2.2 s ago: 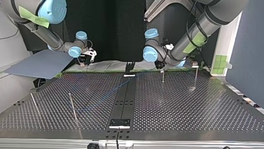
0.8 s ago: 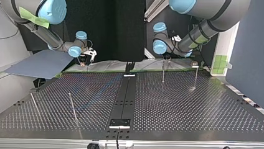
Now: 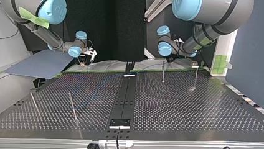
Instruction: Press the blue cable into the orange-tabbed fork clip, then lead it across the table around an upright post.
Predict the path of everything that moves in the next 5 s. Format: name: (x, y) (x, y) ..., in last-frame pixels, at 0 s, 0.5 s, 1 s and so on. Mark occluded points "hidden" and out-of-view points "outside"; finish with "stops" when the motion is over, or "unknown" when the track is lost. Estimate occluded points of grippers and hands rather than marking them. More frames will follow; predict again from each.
blue cable: (113, 75) (113, 74) (113, 72) (113, 74) (113, 76) (114, 80) (114, 81) (114, 80) (113, 81) (113, 83) (114, 85)
robot's left gripper: (172, 64) (172, 62) (166, 59) (168, 61) (170, 61) (171, 60) (172, 65) (171, 67) (173, 69) (174, 69) (174, 71)
robot's right gripper: (83, 63) (83, 63) (83, 63) (83, 63) (83, 63) (83, 63) (82, 63) (81, 63) (79, 63) (76, 62) (73, 62)

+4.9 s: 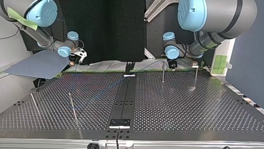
blue cable: (113, 84) (114, 87) (115, 87) (115, 84) (114, 82) (114, 78) (113, 75) stops
robot's left gripper: (174, 71) (174, 71) (174, 70) (175, 70) (175, 67) (171, 61) (172, 62) (170, 60) (166, 58) stops
robot's right gripper: (73, 62) (71, 62) (69, 61) stops

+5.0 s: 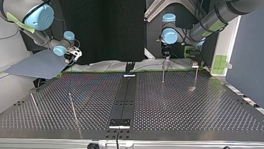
robot's left gripper: (166, 59) (163, 56) (159, 54) (155, 50) (152, 46) (149, 41) (135, 33) (127, 24) (128, 25) (129, 30) (129, 30)
robot's right gripper: (69, 60) (69, 60) (69, 60) (69, 60) (71, 62) (71, 62) (72, 62) stops

